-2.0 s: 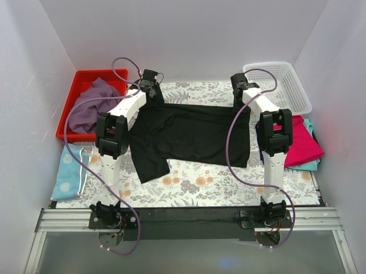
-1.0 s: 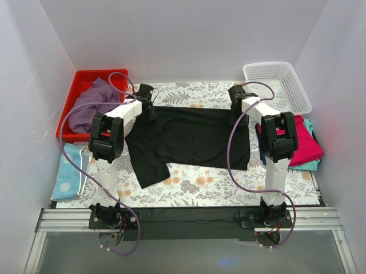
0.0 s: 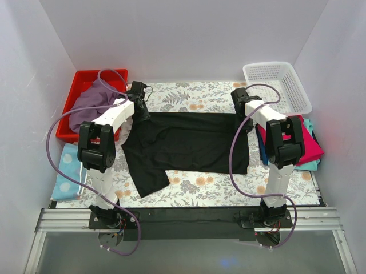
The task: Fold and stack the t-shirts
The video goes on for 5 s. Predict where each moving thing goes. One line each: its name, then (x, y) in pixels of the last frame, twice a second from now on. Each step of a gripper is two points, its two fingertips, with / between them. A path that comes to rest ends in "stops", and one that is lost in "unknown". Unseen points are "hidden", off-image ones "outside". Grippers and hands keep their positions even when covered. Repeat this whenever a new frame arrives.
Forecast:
black t-shirt: (184, 146) (184, 146) (184, 146) (185, 133) stops
robot's left gripper: (142, 123)/(147, 122) (148, 119)/(153, 117) (148, 125)/(153, 123) (150, 112)/(155, 110) (153, 109)/(160, 106) (167, 122)/(174, 121) (163, 124)/(169, 124) (163, 124)/(169, 123) (165, 122)/(167, 121) (165, 123)/(167, 123) (165, 128)/(167, 128)
robot's right gripper: (242, 132)/(247, 132) (231, 117)/(236, 117) (229, 128)/(234, 128) (230, 112)/(235, 113) (221, 103)/(227, 103) (220, 114)/(225, 113) (220, 115)/(226, 115) (221, 118)/(226, 118) (221, 118)/(226, 118) (221, 120)/(226, 120) (222, 123)/(227, 123)

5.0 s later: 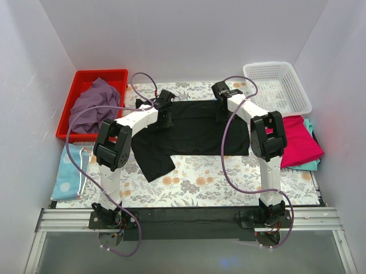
robot's left gripper: (166, 128)/(167, 128) (158, 129)/(168, 128) (147, 153)/(158, 151) (140, 179)/(152, 175) (144, 180)/(155, 176) (145, 183)/(152, 180) (145, 181)/(153, 179) (151, 174)/(152, 173) (144, 164)/(146, 164) (142, 167)/(143, 166) (141, 167)/(142, 166)
robot's right gripper: (222, 123)/(227, 123) (224, 127)/(229, 127) (233, 137)/(239, 136) (233, 142)/(240, 142) (233, 143)/(240, 143) (234, 143)/(241, 143) (235, 143)/(241, 143) (236, 143)/(242, 143) (246, 148)/(253, 148) (241, 153)/(249, 154) (242, 150)/(249, 152)

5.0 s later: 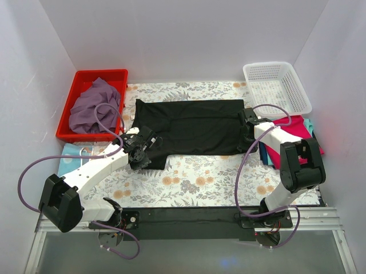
robot's left gripper: (141, 167)/(142, 166) (140, 162)/(141, 161) (131, 165)/(133, 164) (134, 143)/(135, 143) (137, 127)/(138, 127) (138, 125)/(140, 124) (139, 117)/(149, 114) (153, 132)/(163, 129) (154, 135)/(160, 133) (155, 135)/(157, 135) (151, 136)/(155, 135)
robot's right gripper: (242, 151)/(249, 152) (246, 152)/(246, 152) (252, 154)/(252, 154) (249, 139)/(249, 139) (244, 129)/(244, 129) (241, 124)/(243, 124) (242, 119)/(248, 120) (242, 122)/(248, 123) (243, 125)/(248, 126) stops

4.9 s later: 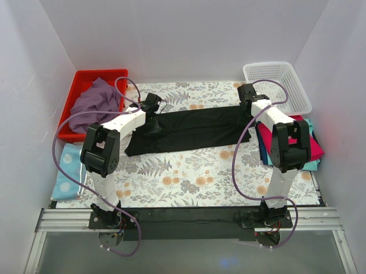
black t-shirt: (189, 131) (189, 131) (189, 131) (189, 130) (189, 130) (189, 130) (189, 130) (189, 130) (189, 130) (189, 128) (190, 119)
robot's left gripper: (152, 136)/(155, 135) (153, 136)/(157, 135) (157, 131)/(158, 131) (163, 124)/(166, 124) (152, 115)/(164, 114) (149, 134)/(161, 131) (154, 119)/(165, 117) (151, 110)/(162, 109) (144, 124)/(156, 121) (145, 129)/(155, 125) (148, 105)/(157, 100)
robot's right gripper: (243, 126)/(249, 126) (243, 127)/(249, 128) (244, 127)/(249, 128) (243, 129)/(248, 130) (243, 130)/(248, 131) (242, 130)/(247, 131) (242, 130)/(247, 131) (242, 130)/(246, 131) (241, 131)/(246, 132) (239, 132)/(244, 132) (234, 133)/(239, 133)

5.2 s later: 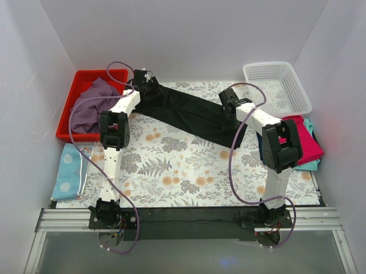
black t-shirt: (190, 114) (189, 115) (186, 117) (183, 130) (175, 132) (177, 132) (179, 130) stops
robot's left gripper: (156, 100)/(165, 95) (160, 82)/(168, 76) (156, 77)/(165, 72) (155, 93)/(164, 88) (162, 103)/(172, 99) (179, 95)/(187, 91) (175, 77)/(185, 74) (150, 139)/(163, 135) (148, 166)/(158, 161) (153, 174)/(160, 170) (158, 175)/(166, 172)
robot's right gripper: (226, 131)/(231, 130) (224, 137)/(228, 137) (221, 145)/(225, 145) (191, 167)/(196, 165) (169, 161)/(174, 158) (185, 136)/(191, 134) (208, 135)/(216, 133) (208, 150)/(218, 147) (202, 162)/(212, 160) (198, 168)/(208, 166) (197, 170)/(207, 169)

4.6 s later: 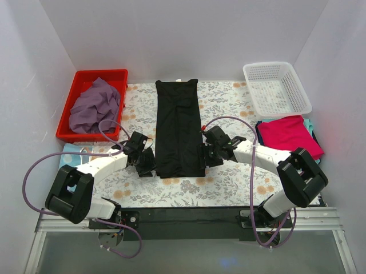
black t-shirt: (179, 130) (179, 130) (179, 130) (180, 134) (180, 133) (180, 126) (179, 118) (178, 114) stops
robot's left gripper: (153, 175)/(160, 171) (159, 175)/(166, 172) (160, 175)/(164, 173) (158, 178)/(160, 177) (156, 178)/(157, 177) (158, 150)/(159, 150) (163, 119)/(164, 118) (158, 113)/(159, 113) (150, 106)/(163, 101) (158, 121)/(165, 119) (162, 117)/(168, 115)
robot's right gripper: (198, 168)/(208, 166) (197, 170)/(207, 169) (198, 171)/(202, 170) (201, 175)/(201, 175) (205, 180)/(205, 180) (195, 151)/(195, 151) (198, 122)/(198, 122) (199, 115)/(199, 115) (201, 104)/(207, 104) (190, 122)/(196, 121) (190, 119)/(195, 118)

